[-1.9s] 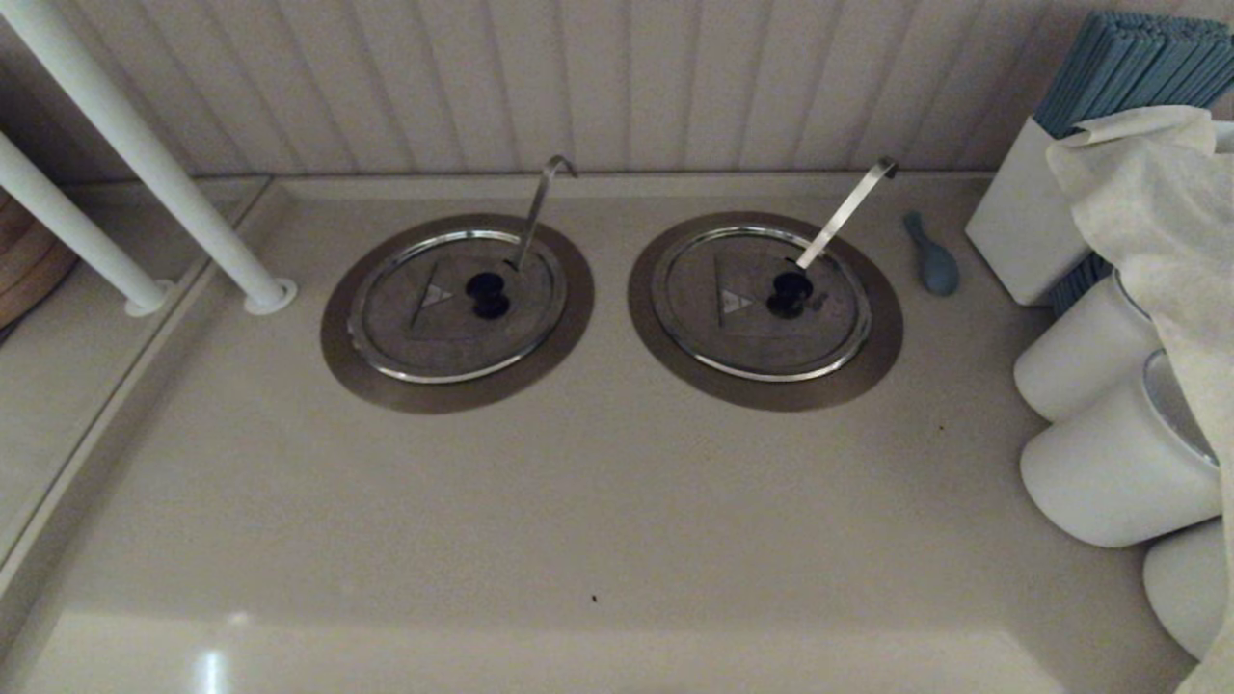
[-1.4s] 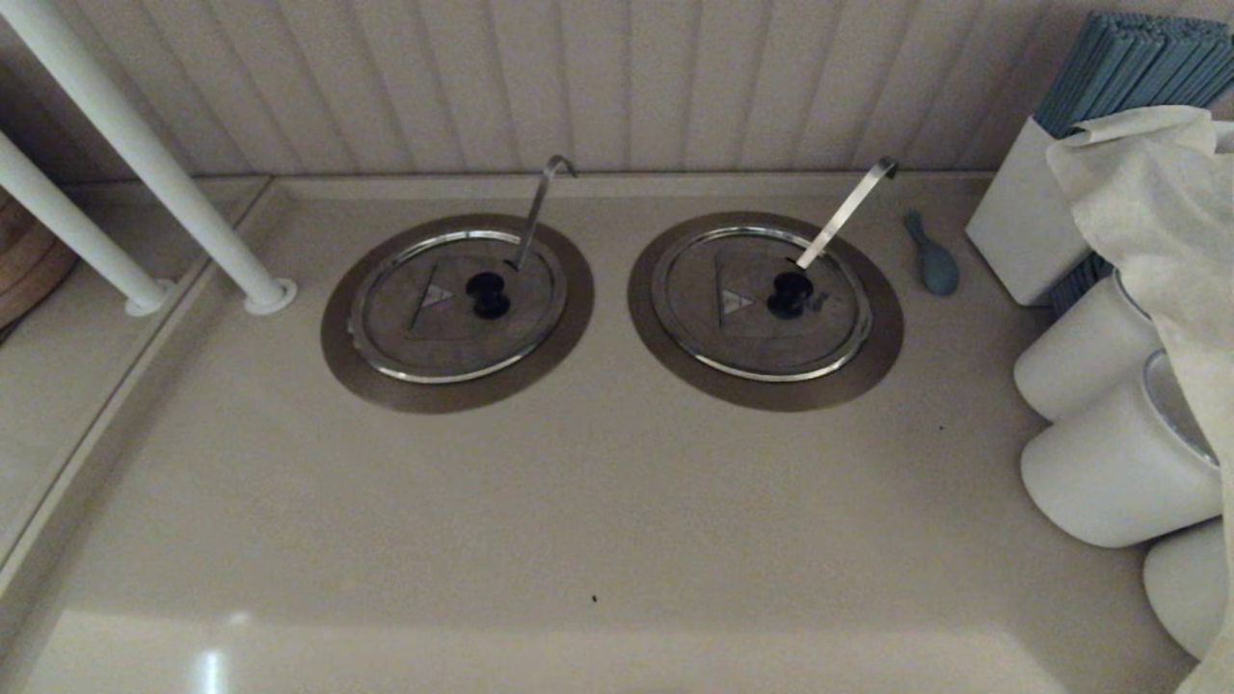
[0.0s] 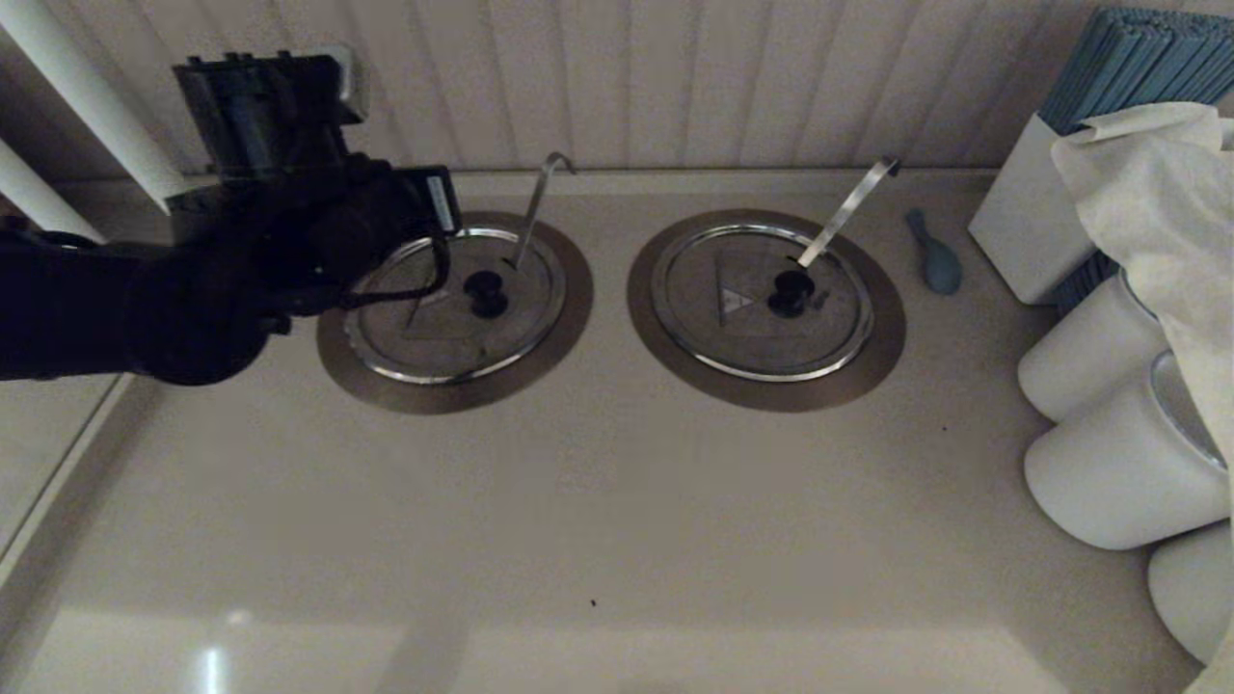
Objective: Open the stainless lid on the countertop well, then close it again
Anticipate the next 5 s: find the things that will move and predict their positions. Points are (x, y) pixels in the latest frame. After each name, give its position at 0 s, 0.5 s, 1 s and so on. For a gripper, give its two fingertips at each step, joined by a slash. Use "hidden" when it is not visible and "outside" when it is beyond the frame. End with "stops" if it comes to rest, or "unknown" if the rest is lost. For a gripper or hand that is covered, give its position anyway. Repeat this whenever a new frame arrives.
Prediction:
robot's left gripper: (424, 181)/(436, 180) (432, 235)/(495, 228) (449, 261)/(527, 251) (448, 278)/(531, 269) (438, 281)/(524, 272) (427, 280)/(514, 270) (415, 270)/(504, 258) (434, 283)/(522, 273) (426, 282)/(515, 275) (412, 275)/(502, 268) (391, 259)/(484, 250)

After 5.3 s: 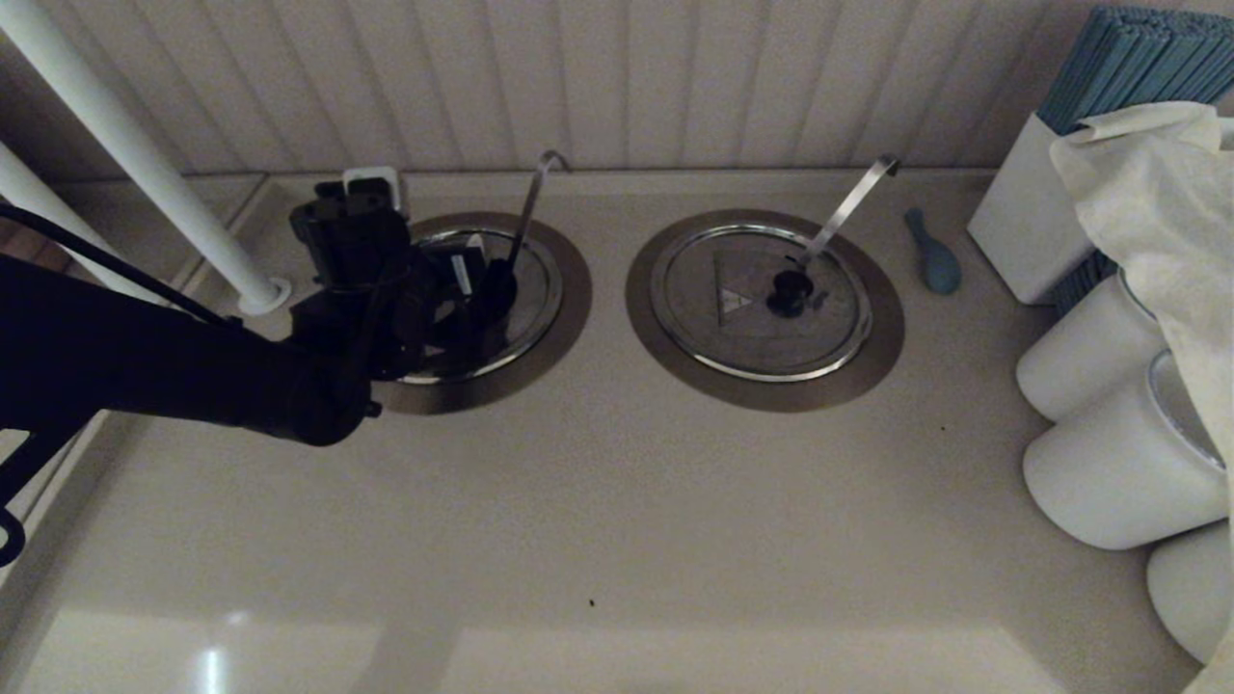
hinged stainless lid with black knob: (443, 281) (431, 276) (416, 272) (395, 273) (364, 283) stops
robot's left gripper: (377, 252)/(471, 242) (350, 233)/(447, 221) (322, 219)/(422, 206) (258, 209)/(361, 194) (158, 155)/(273, 134) (343, 192)/(435, 186) (420, 211)/(498, 217) (455, 209)/(530, 215) (504, 231)/(577, 238) (517, 234)/(576, 236) (537, 220)/(544, 220)

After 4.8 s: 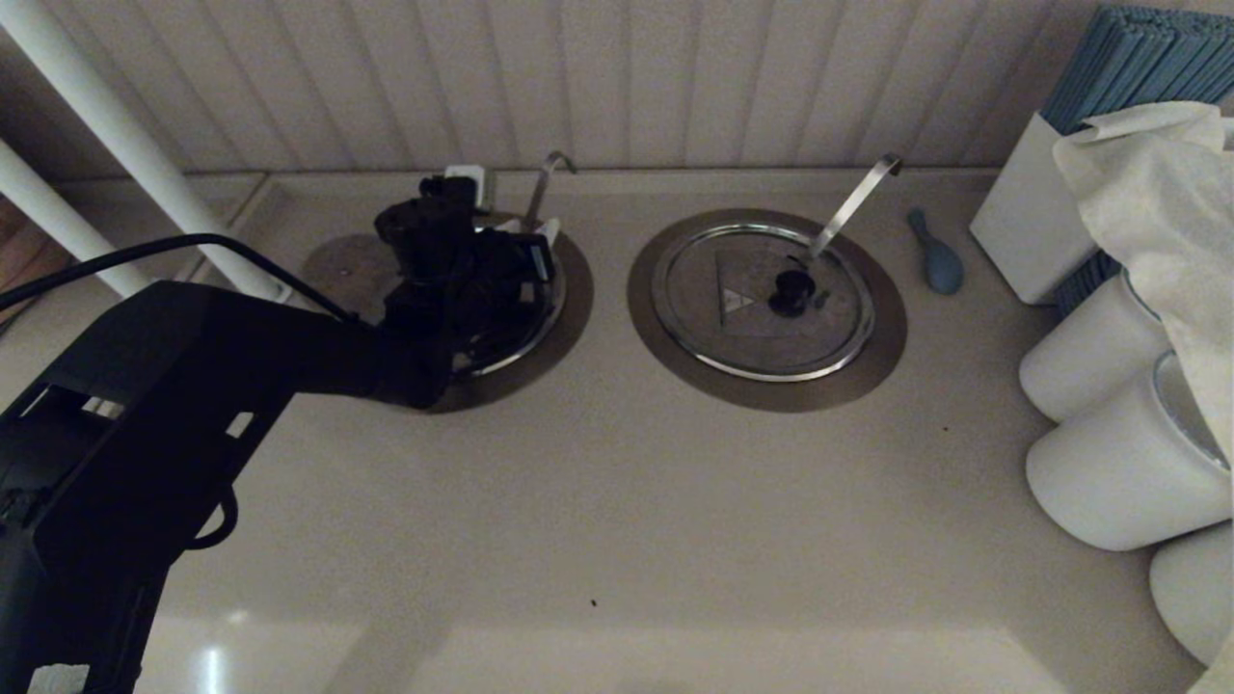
steel ladle with hooked handle: (528, 224) (522, 217) (492, 208) (457, 214) (403, 214) (393, 211) (389, 224) (418, 214) (447, 204) (417, 212) (425, 220)
robot's left gripper: (525, 222)/(558, 223) (538, 222)/(544, 222) (510, 213)/(515, 213) (485, 229)/(489, 229) (431, 219)/(435, 219) (417, 210)/(422, 210) (417, 224)/(421, 224) (466, 232)/(470, 232) (475, 214)/(479, 213) (439, 215)/(444, 215) (443, 232)/(448, 232)

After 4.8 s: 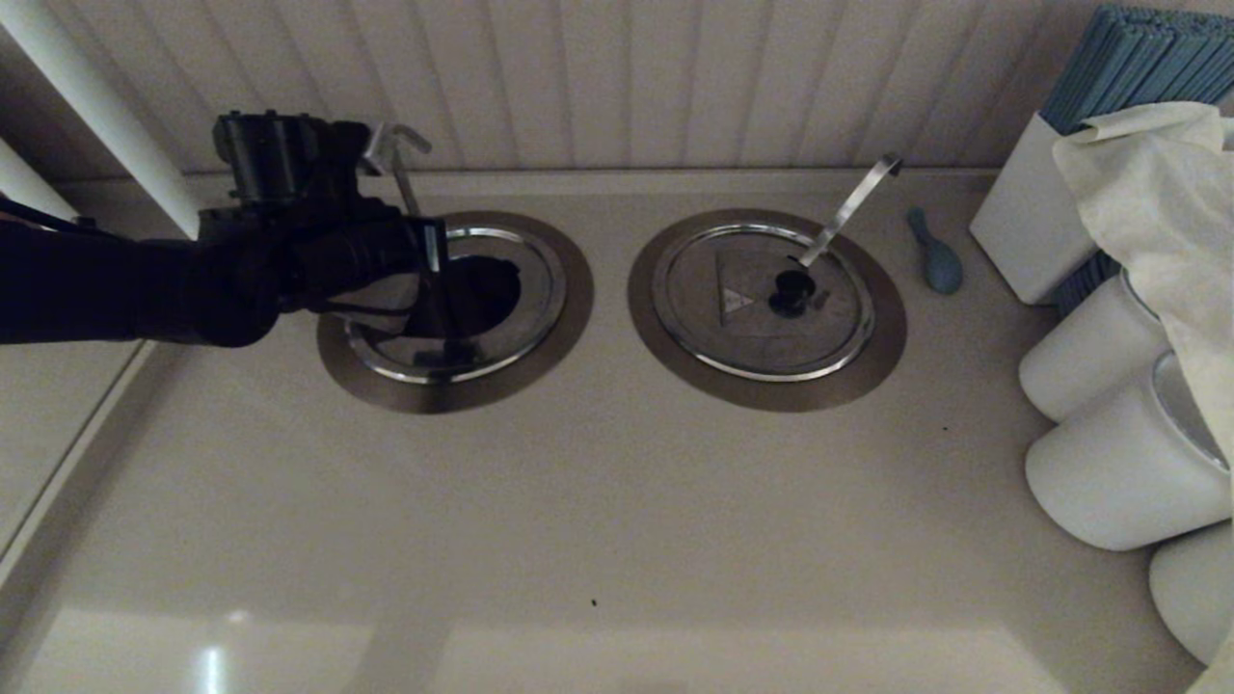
steel ladle with hooked handle: (416, 220) (438, 222) (452, 219) (464, 217) (463, 216) (449, 216) (436, 216) (434, 216) (434, 216) (435, 216) (456, 215)
robot's left gripper: (438, 229)/(443, 230) (463, 237)/(468, 237) (493, 245)/(498, 246) (489, 236)/(494, 236) (489, 239)/(494, 240) (467, 239)/(515, 240) (438, 208)/(512, 205) (392, 188)/(477, 181) (422, 208)/(500, 194) (435, 225)/(512, 212) (457, 225)/(534, 212)

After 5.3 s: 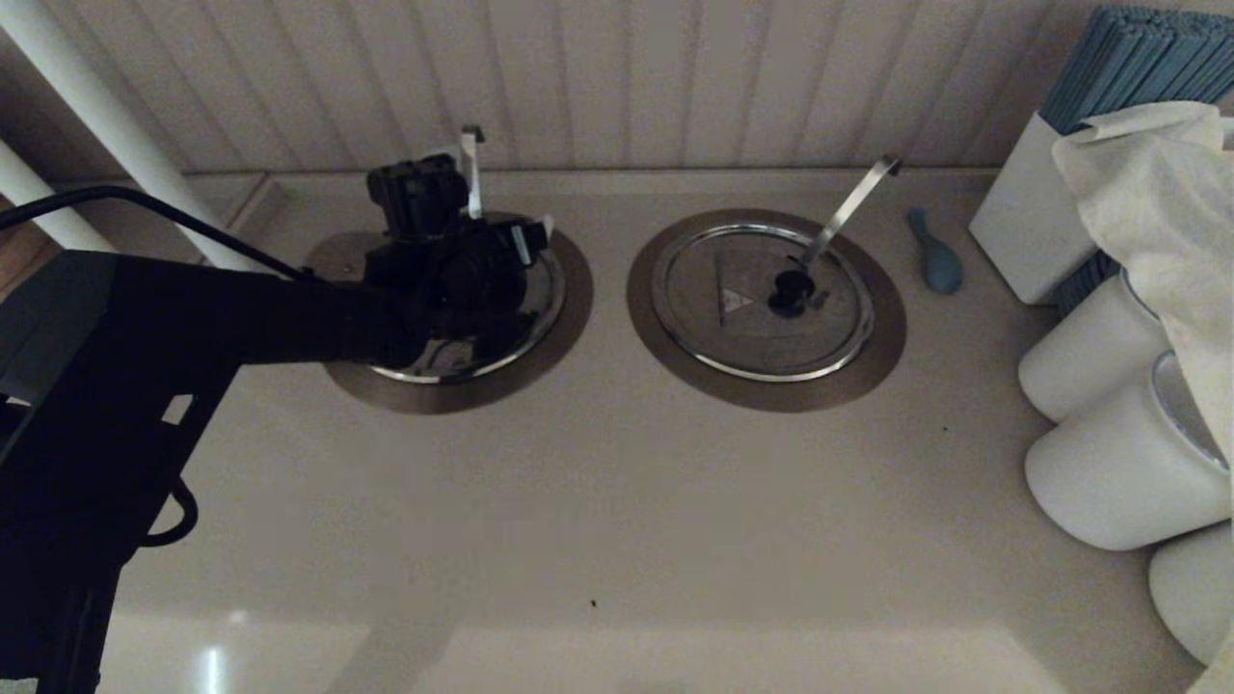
hinged stainless lid with black knob: (366, 281) (366, 281) (366, 281) (366, 281) (366, 281) (366, 281) (366, 281) (367, 281) (372, 277) (390, 272) (437, 283)
steel ladle with hooked handle: (476, 214) (497, 214) (515, 214) stops
robot's left gripper: (479, 234)/(555, 222) (508, 242)/(587, 233) (493, 227)/(573, 217) (451, 196)/(533, 179) (357, 176)/(451, 150) (250, 257)/(347, 220) (226, 299)/(315, 256) (293, 291)/(366, 250) (326, 281)/(397, 239) (349, 250)/(421, 203) (396, 261)/(469, 214)

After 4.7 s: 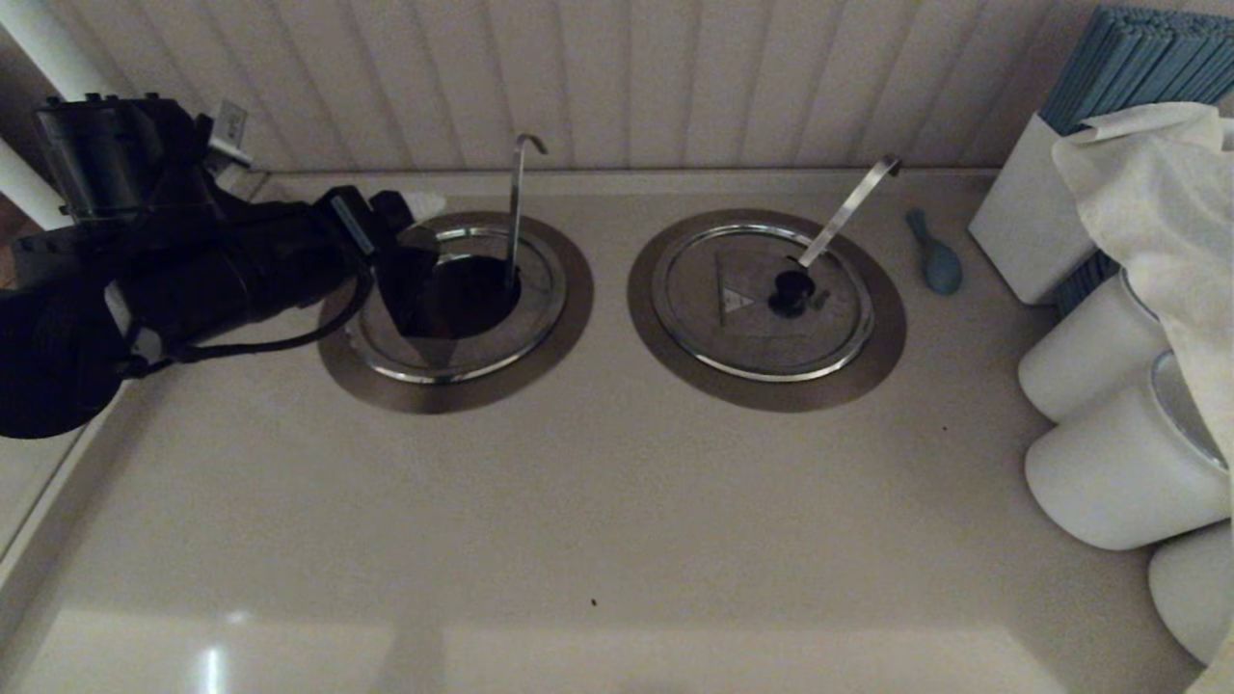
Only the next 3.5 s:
hinged stainless lid with black knob: (405, 270) (465, 295) stops
robot's left gripper: (373, 250)/(446, 201) (401, 268)/(475, 222) (391, 273)/(474, 243) (369, 280)/(419, 273) (275, 337)/(279, 337) outside outside outside

